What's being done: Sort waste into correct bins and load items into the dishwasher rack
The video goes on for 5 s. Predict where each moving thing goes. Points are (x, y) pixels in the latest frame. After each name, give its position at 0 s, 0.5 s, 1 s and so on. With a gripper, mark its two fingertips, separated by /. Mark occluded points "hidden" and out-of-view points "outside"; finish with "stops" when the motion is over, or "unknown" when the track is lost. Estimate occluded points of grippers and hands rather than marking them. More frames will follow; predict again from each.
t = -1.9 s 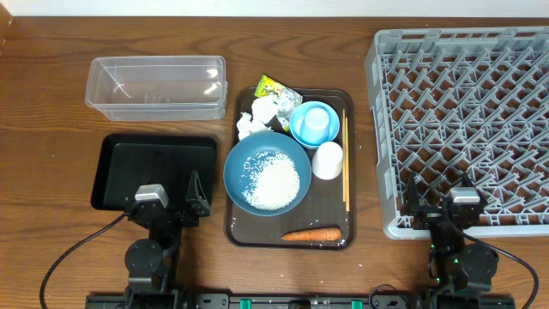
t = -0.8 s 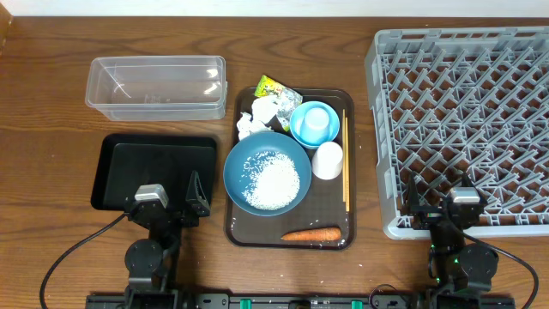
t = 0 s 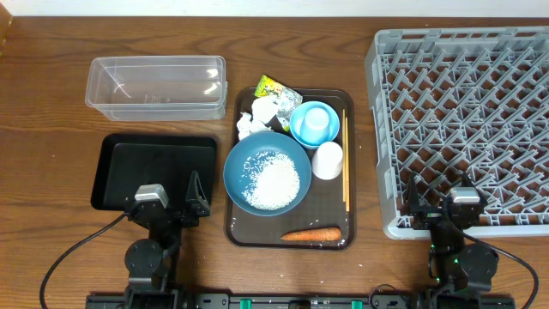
robot's left gripper: (151, 178)/(194, 173) (151, 178)/(194, 173) (151, 178)/(194, 173) (151, 178)/(194, 173) (151, 178)/(194, 173) (151, 177)/(194, 172) (181, 177)/(213, 176) (204, 178)/(233, 188) (190, 186)/(230, 181) (224, 203)/(267, 210) (262, 187)/(305, 197)

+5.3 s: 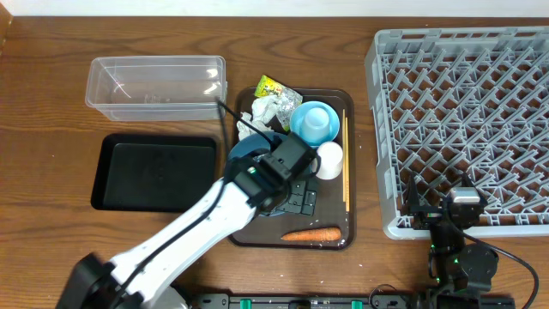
large dark blue bowl: (267, 173) (267, 173) (267, 173) (267, 173) (267, 173) (266, 173) (265, 173) (257, 174) (243, 164) (220, 157) (191, 152)
white rice: hidden hidden (273, 181) (273, 181) (273, 181) (272, 181) (270, 181) (263, 180) (247, 166) (222, 163) (191, 168)
robot's left gripper: (267, 190)/(308, 198) (278, 183)/(316, 198) (279, 191)/(309, 206) (285, 193)/(306, 204) (290, 193)/(309, 203) (291, 196)/(305, 203) (293, 198)/(300, 202) (295, 198)/(296, 198) (293, 185)/(294, 186) (241, 146)/(242, 146) (215, 127)/(216, 126)

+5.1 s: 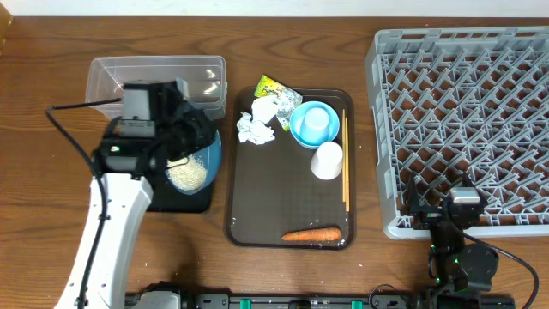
large dark blue bowl: (185, 151) (178, 146) (167, 145) (158, 146) (160, 150) (168, 153) (200, 166) (242, 184) (265, 189) (273, 190) (275, 192)
white rice: (185, 169) (174, 170) (171, 180) (169, 185) stops
robot's left gripper: (213, 126)/(213, 125) (187, 120)/(188, 120) (165, 116)/(165, 115) (146, 121)/(146, 120) (146, 125)/(146, 124) (154, 129)/(154, 128) (225, 175)/(226, 175) (280, 177)/(281, 177) (312, 186)/(313, 187) (303, 189)/(317, 191) (288, 218)/(306, 220)

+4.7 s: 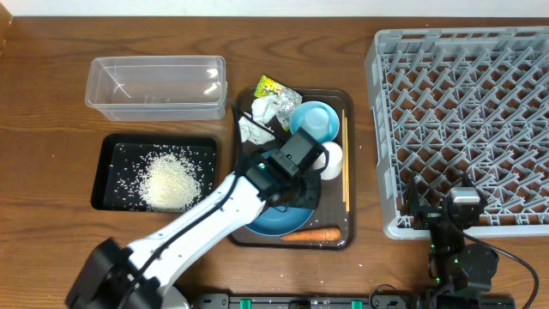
large dark blue bowl: (275, 192) (274, 191) (274, 191) (274, 189) (273, 177) (270, 171) stops
robot's left gripper: (301, 194)/(316, 195) (273, 231)/(284, 231) (263, 241)/(264, 241) (267, 242)/(268, 241) (280, 220)/(281, 220) (284, 225)/(297, 225) (299, 227)/(320, 241) (305, 221)/(325, 245) (310, 224)/(325, 251) (315, 224)/(329, 250) (323, 218)/(337, 244)

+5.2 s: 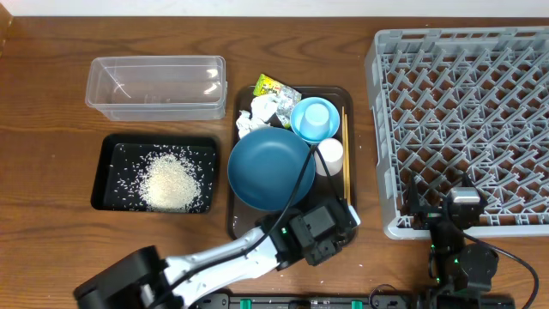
orange carrot: hidden hidden (313, 234) hidden hidden (316, 238) (273, 198) (196, 144) (192, 155) (188, 163) hidden
robot's left gripper: (319, 218)/(333, 243) (311, 216)/(325, 238) (315, 223)/(328, 244) (314, 222)/(324, 238) (315, 226)/(320, 233) (323, 228)/(327, 235) (298, 173)/(305, 179) (189, 137)/(198, 135) (169, 159)/(179, 152) (171, 150)/(185, 140) (210, 131)/(233, 128)

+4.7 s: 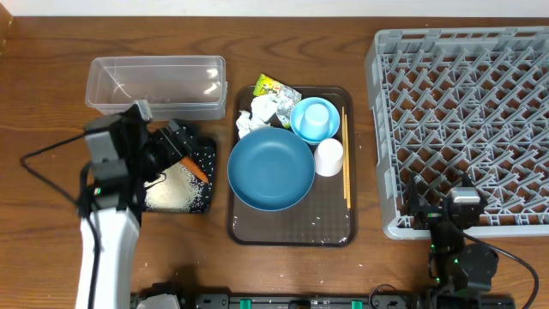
large dark blue bowl: (271, 168) (271, 168) (271, 168) (273, 176) (276, 191) (276, 196) stops
robot's left gripper: (176, 138)/(199, 123) (245, 155)/(265, 154) (270, 185)/(274, 186) (282, 217)/(283, 217) (296, 229)/(296, 229) (239, 147)/(269, 151) (242, 136)/(280, 139) (227, 131)/(262, 125) (233, 130)/(263, 122) (237, 126)/(256, 121) (236, 133)/(255, 129)

